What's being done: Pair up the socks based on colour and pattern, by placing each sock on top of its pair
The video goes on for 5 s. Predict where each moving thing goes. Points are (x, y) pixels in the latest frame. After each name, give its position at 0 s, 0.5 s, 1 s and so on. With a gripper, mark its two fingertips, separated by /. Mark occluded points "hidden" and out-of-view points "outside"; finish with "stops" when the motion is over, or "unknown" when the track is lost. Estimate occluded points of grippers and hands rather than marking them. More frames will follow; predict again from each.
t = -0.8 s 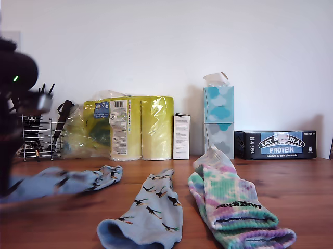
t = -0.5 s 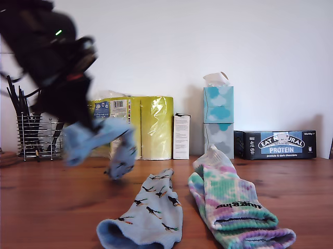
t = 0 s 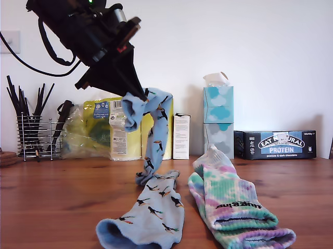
light blue toucan-print sock: (153, 128) (151, 123) (159, 120) (167, 127) (152, 121) (152, 119) (156, 118) (158, 114) (160, 109) (161, 124) (145, 172)
black robot gripper: (147, 101)/(144, 100) (153, 88)/(150, 88) (155, 89)/(152, 89) (154, 101)/(151, 101) (147, 87)/(144, 86) (148, 83)/(145, 83) (152, 83)/(149, 83) (151, 76)/(148, 75) (149, 66)/(146, 65) (145, 96)/(142, 95) (134, 159)/(130, 157)

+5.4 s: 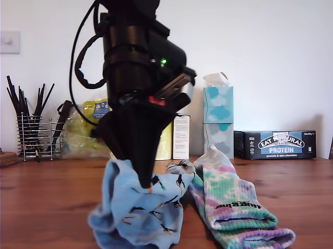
light blue toucan-print sock: (145, 198) (148, 204) (151, 210) (153, 213) (152, 211) (146, 207) (143, 206) stops
black robot gripper: (147, 188)/(142, 184) (163, 184)/(151, 182) (179, 181)/(160, 181) (182, 179)/(163, 180) (166, 181)/(157, 180) (155, 171)/(151, 170) (147, 166)/(136, 164) (139, 137)/(133, 136) (116, 83)/(113, 83) outside outside

